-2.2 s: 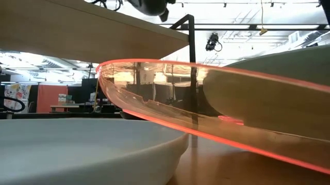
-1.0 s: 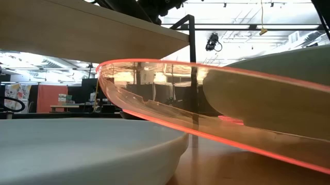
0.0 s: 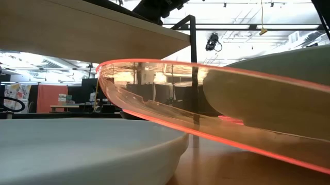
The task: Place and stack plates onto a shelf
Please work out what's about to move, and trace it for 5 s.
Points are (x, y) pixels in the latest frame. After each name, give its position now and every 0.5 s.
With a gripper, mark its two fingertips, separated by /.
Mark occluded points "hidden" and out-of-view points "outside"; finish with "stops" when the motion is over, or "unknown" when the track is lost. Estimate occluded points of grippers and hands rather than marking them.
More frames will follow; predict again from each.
robot's left gripper: (92, 56)/(98, 54) (92, 56)/(98, 54) (92, 56)/(98, 54) (92, 56)/(98, 54) (97, 55)/(103, 53) (111, 69)/(117, 68) (122, 89)/(129, 87) (121, 100)/(128, 99) (122, 106)/(129, 105) (122, 106)/(129, 105) (119, 117)/(126, 117)
robot's right gripper: (128, 18)/(128, 20) (127, 18)/(127, 20) (125, 14)/(126, 20) (130, 23)/(132, 29) (154, 13)/(153, 18) (187, 19)/(187, 23) (217, 31)/(217, 35) (234, 51)/(233, 54) (238, 66)/(237, 69) (241, 75)/(239, 77) (241, 75)/(239, 77)

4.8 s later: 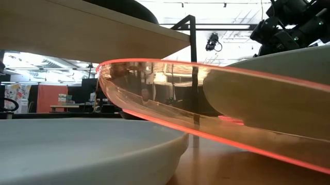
black plate: (140, 114) (140, 114) (139, 114) (133, 102) (128, 92) hidden hidden (145, 7) (135, 3) (130, 3) (127, 5)
robot's left gripper: (120, 114)/(127, 113) (119, 118)/(126, 117) (121, 118)/(124, 117) (122, 117)/(124, 117) (126, 102)/(127, 102) (135, 73)/(136, 73) (132, 43)/(132, 43) (116, 31)/(116, 31) (104, 27)/(104, 26) (102, 29)/(102, 28) (97, 31)/(98, 30)

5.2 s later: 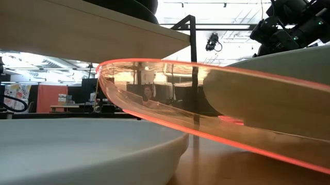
black plate: (125, 6) (123, 8) (121, 13) stops
robot's left gripper: (98, 31)/(98, 30) (98, 32)/(99, 31) (99, 39)/(100, 38) (100, 42)/(100, 39) (103, 45)/(105, 41) (104, 42)/(105, 38) (104, 34)/(106, 31) (109, 51)/(110, 48) (103, 70)/(105, 68) (106, 68)/(108, 66) (106, 68)/(108, 66)
robot's right gripper: (240, 74)/(239, 76) (240, 74)/(239, 76) (239, 72)/(238, 75) (238, 71)/(237, 73) (238, 71)/(237, 73) (229, 60)/(230, 63) (224, 62)/(226, 65) (228, 89)/(229, 91) (238, 112)/(238, 114) (242, 121)/(242, 122) (242, 121)/(242, 121)

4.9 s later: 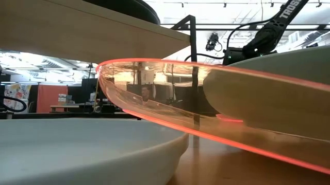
translucent pink plate: (237, 116) (231, 115) (211, 103) (192, 79) (177, 60) (167, 43) (166, 33) (164, 31) stops
robot's left gripper: (106, 68)/(108, 66) (106, 68)/(108, 66) (107, 68)/(109, 65) (121, 53)/(124, 50) (124, 44)/(128, 42) (132, 48)/(136, 45) (141, 44)/(145, 40) (142, 41)/(145, 37) stops
robot's right gripper: (242, 121)/(242, 122) (241, 120)/(241, 120) (219, 94)/(219, 94) (202, 73)/(202, 73) (192, 57)/(192, 57) (186, 40)/(187, 40) (186, 33)/(186, 33) (184, 32)/(184, 32) (183, 30)/(183, 30) stops

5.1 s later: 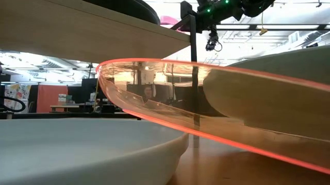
translucent pink plate: (162, 29) (163, 28) (164, 27) (165, 22) (161, 11) (146, 5) hidden hidden hidden hidden hidden
robot's left gripper: (143, 39)/(144, 39) (144, 39)/(144, 39) (143, 39)/(144, 39) (143, 39)/(143, 39) (146, 26)/(146, 26) (115, 17)/(115, 17) outside outside outside outside outside
robot's right gripper: (181, 29)/(181, 29) (178, 27)/(180, 28) (177, 26)/(182, 29) (194, 21)/(199, 24) (207, 30)/(211, 32) (205, 41)/(209, 42) stops

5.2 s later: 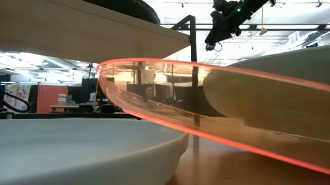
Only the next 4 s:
robot's left gripper: outside outside outside (27, 35)/(27, 24) (62, 31)/(64, 22) (89, 16)/(89, 7) stops
robot's right gripper: (205, 42)/(209, 43) (205, 42)/(209, 43) (204, 41)/(207, 43) (200, 34)/(201, 38) (201, 21)/(200, 30) (216, 3)/(211, 16) (237, 15)/(228, 29) (242, 43)/(233, 57) (255, 37)/(245, 53)

